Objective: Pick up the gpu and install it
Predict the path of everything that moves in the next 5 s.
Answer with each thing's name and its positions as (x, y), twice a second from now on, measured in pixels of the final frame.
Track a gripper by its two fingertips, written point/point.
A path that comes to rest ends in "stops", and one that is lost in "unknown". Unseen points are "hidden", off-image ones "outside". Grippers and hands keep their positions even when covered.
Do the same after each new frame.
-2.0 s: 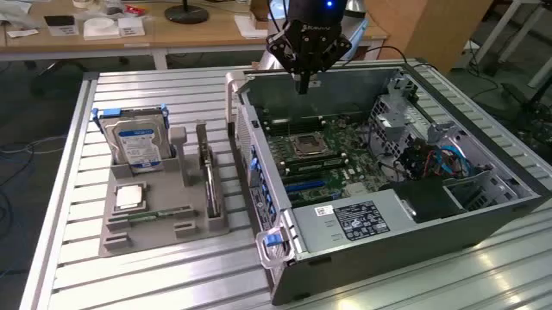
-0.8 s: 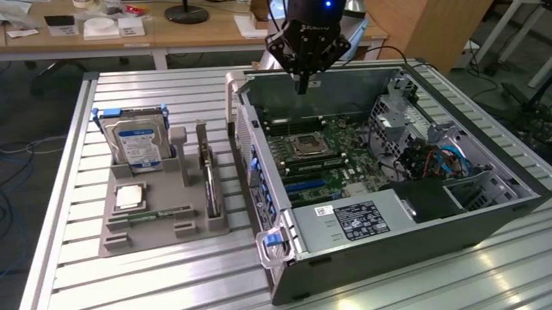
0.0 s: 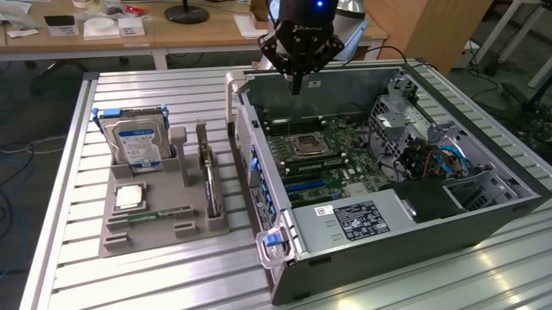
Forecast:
gripper: (292, 91)/(291, 91) (284, 92)/(284, 92) (276, 93)/(276, 93) (269, 94)/(269, 94) (260, 95)/(260, 95) (252, 95)/(251, 95) (245, 96)/(244, 96) (238, 97)/(238, 97) (234, 97)/(234, 97) (231, 98)/(231, 98) (226, 98)/(225, 98)

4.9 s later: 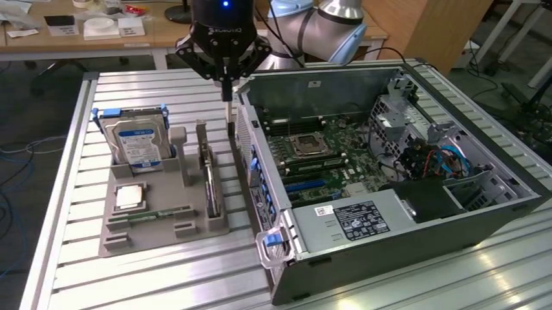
gripper: (227, 98)/(226, 98) (220, 99)/(220, 99) (214, 100)/(214, 100) (209, 100)/(209, 100) (204, 101)/(204, 101) (204, 101)/(203, 101) (204, 103)/(203, 103) (204, 106)/(203, 106) stops

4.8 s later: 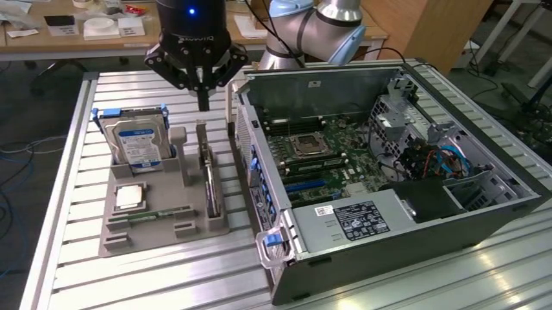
gripper: (204, 108)/(204, 108) (204, 110)/(204, 110) (205, 112)/(204, 112) (205, 115)/(205, 115) (206, 118)/(205, 118) (206, 120)/(206, 120) (207, 124)/(207, 124) (208, 127)/(207, 127) (208, 130)/(208, 130) stops

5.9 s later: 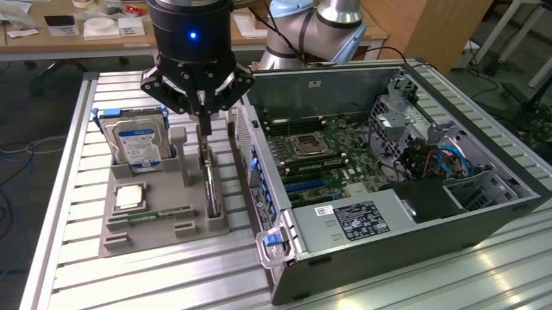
gripper: (206, 132)/(205, 132) (206, 132)/(205, 132) (207, 132)/(204, 132) (215, 131)/(196, 132) (217, 131)/(194, 132) (217, 131)/(194, 133) (218, 136)/(194, 137) (218, 140)/(195, 142) (218, 144)/(196, 146) stops

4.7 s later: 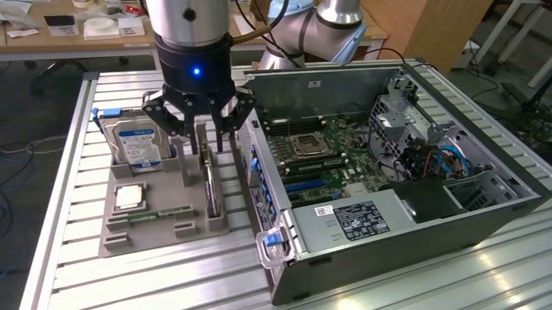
gripper: (218, 149)/(196, 151) (218, 149)/(196, 151) (218, 149)/(196, 151) (219, 151)/(197, 153) (219, 155)/(197, 157) (219, 159)/(198, 161) (219, 159)/(198, 161) (217, 157)/(196, 159) (215, 157)/(195, 158) (215, 160)/(195, 162) (216, 163)/(196, 165)

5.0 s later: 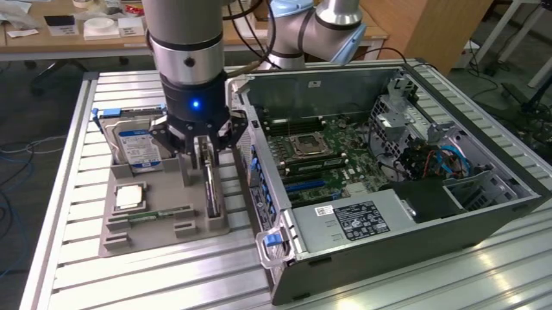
gripper: (216, 163)/(196, 165) (215, 166)/(196, 168) (215, 169)/(196, 171) (215, 169)/(196, 171) (216, 169)/(197, 171) (216, 171)/(197, 173) stops

